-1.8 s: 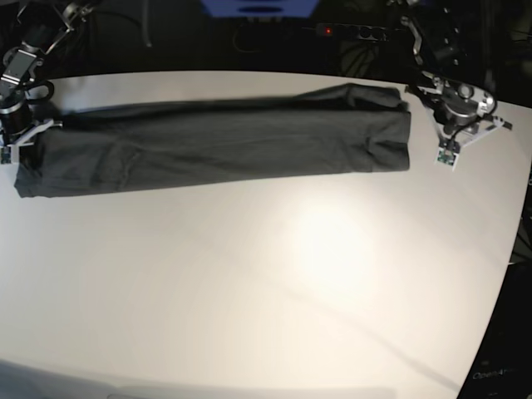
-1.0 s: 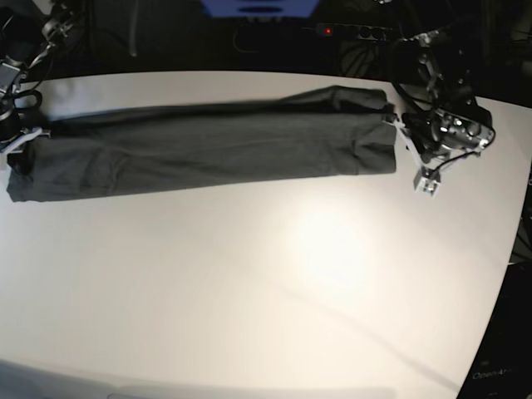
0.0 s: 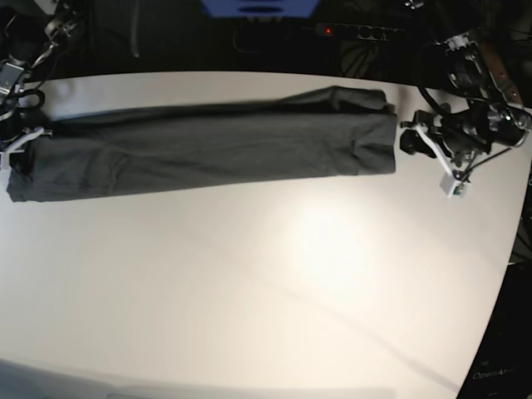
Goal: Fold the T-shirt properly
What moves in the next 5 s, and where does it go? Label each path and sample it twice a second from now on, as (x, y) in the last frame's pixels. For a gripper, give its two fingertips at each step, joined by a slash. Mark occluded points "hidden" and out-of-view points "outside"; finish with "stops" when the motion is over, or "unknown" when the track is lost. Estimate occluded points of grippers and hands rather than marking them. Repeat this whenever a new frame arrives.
dark grey T-shirt: (205, 146) (205, 147) (205, 148) (193, 150) (182, 151) (166, 158) (151, 164) (142, 165) (137, 162) stops
robot's left gripper: (422, 150)/(402, 145) (394, 145)/(376, 142) (368, 152)/(352, 151) (359, 148)/(356, 148) (310, 161)/(306, 160) (256, 193)/(254, 192) (242, 214)/(239, 213) (193, 206)/(188, 207) (180, 189)/(175, 190) (178, 205)/(173, 207) (177, 231)/(172, 232)
robot's right gripper: (26, 162)/(25, 162) (29, 163)/(28, 163) (30, 163)/(30, 163) (33, 163)/(32, 163) (35, 163)/(35, 163) (36, 163)/(36, 163) (37, 163)/(36, 163) (37, 164)/(37, 164) (39, 164)/(39, 164) (42, 165)/(41, 165) (44, 167)/(44, 167)

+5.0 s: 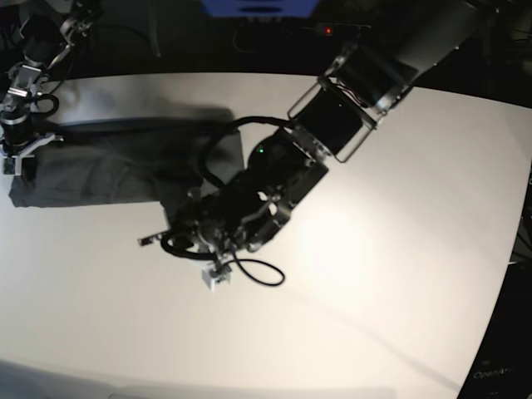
dark grey T-shirt: (136, 165) (136, 167) (136, 168) (136, 170) (137, 170) (137, 170) (137, 170) (139, 170) (141, 170) (143, 172) (143, 176)
robot's left gripper: (177, 231)/(172, 232) (165, 227)/(160, 228) (162, 221)/(157, 221) (154, 221)/(149, 221) (156, 204)/(132, 206) (142, 221)/(99, 227) (180, 197)/(179, 198) (192, 182)/(191, 182) (210, 172)/(209, 172) (229, 167)/(227, 167) (235, 182)/(234, 182)
robot's right gripper: (44, 167)/(44, 167) (47, 169)/(47, 169) (48, 170)/(48, 170) (52, 172)/(51, 172) (52, 172)/(52, 172) (53, 173)/(53, 173) (53, 173)/(53, 173) (54, 174)/(54, 174) (57, 174)/(57, 174) (58, 177)/(58, 177) (49, 178)/(49, 178)

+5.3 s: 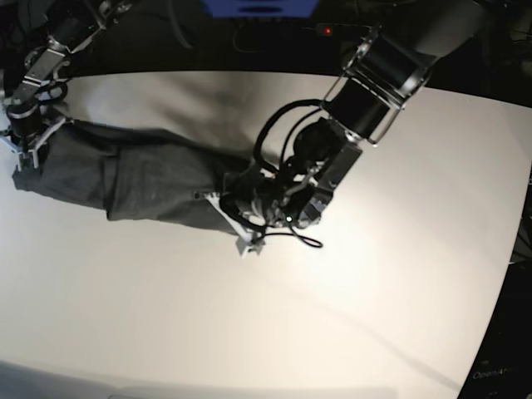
dark grey T-shirt: (141, 177) (143, 175) (144, 173) (145, 171) (146, 170) (146, 170) (148, 170) (152, 169) (158, 168) stops
robot's left gripper: (231, 190)/(230, 190) (237, 178)/(236, 178) (246, 165)/(245, 165) (248, 164)/(248, 164) (249, 163)/(249, 163) (250, 163)/(249, 163) (251, 162)/(251, 162) (258, 161)/(257, 161) (265, 160)/(265, 160) stops
robot's right gripper: (37, 159)/(37, 159) (49, 167)/(48, 167) (37, 181)/(28, 183) (7, 188)/outside outside (13, 177)/outside (37, 183)/(14, 180) (45, 189)/(21, 186) (53, 183)/(31, 179) (68, 184)/(55, 180) (60, 176)/(58, 176)

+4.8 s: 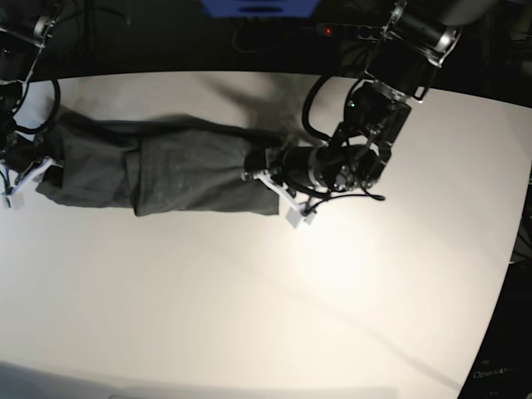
dark grey T-shirt: (161, 167) (160, 168) (163, 168) (172, 169) (185, 171) (198, 175) (206, 177) (213, 177) (219, 174) (220, 173) (224, 171)
robot's left gripper: (265, 160)/(264, 160) (265, 159)/(264, 160) (265, 159)/(264, 159) (265, 159)/(264, 159) (265, 159)/(264, 159) (264, 160)/(263, 160) (264, 159)/(263, 159) (265, 160)/(264, 160) (274, 156)/(274, 156) (271, 173)/(269, 173) (288, 162)/(286, 162)
robot's right gripper: (65, 178)/(62, 178) (50, 185)/(47, 185) (68, 182)/(65, 183) (90, 199)/(86, 200) (129, 204)/(126, 205) (171, 218)/(168, 220) (200, 211)/(197, 212) (232, 209)/(229, 211) (232, 209)/(229, 212) (233, 205)/(229, 207) (238, 203)/(234, 205)

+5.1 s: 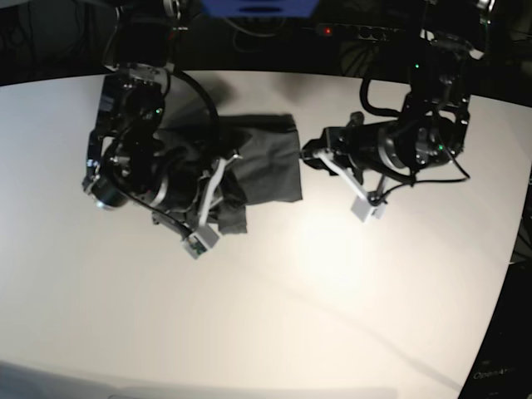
dark grey T-shirt: (224, 171) (254, 167) (255, 167) (255, 167) (259, 174) (275, 181) (286, 186) (282, 187) (278, 189) stops
robot's left gripper: (310, 161)/(309, 161) (326, 146)/(325, 146) (342, 125)/(341, 125) (325, 141)/(324, 142) (327, 159)/(326, 159) (323, 163)/(323, 164) (323, 164)/(322, 164) (324, 162)/(323, 162) (332, 165)/(330, 165) (335, 165)/(333, 165) (325, 174)/(324, 174)
robot's right gripper: (243, 198)/(240, 200) (288, 184)/(285, 187) (287, 185)/(284, 187) (287, 185)/(284, 187) (294, 192)/(291, 194) (323, 193)/(321, 196) (346, 186)/(344, 188) (335, 193)/(333, 195) (329, 190)/(327, 192) (339, 181)/(327, 191) (326, 178)/(307, 191)

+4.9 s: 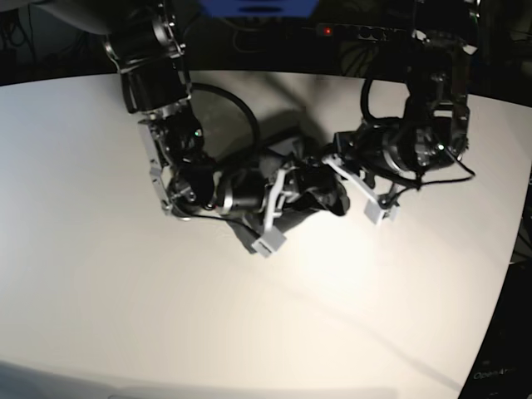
dark grey T-shirt: (277, 188) (275, 186) (280, 185) (280, 186) (279, 186) (273, 189) (260, 195) (251, 199) stops
robot's left gripper: (328, 167)/(327, 167) (326, 182)/(325, 182) (349, 195)/(348, 195) (358, 199)/(357, 200) (332, 192)/(331, 192) (305, 171)/(304, 172) (288, 183)/(288, 183) (288, 191)/(287, 191) (288, 197)/(287, 197) (287, 202)/(286, 202) (292, 221)/(291, 220)
robot's right gripper: (332, 182)/(313, 195) (322, 172)/(303, 186) (344, 172)/(327, 191) (280, 178)/(280, 179) (263, 180)/(263, 180) (262, 184)/(262, 184) (252, 190)/(251, 190) (226, 236)/(226, 237) (214, 218)/(214, 218) (210, 192)/(210, 192) (205, 187)/(205, 187)

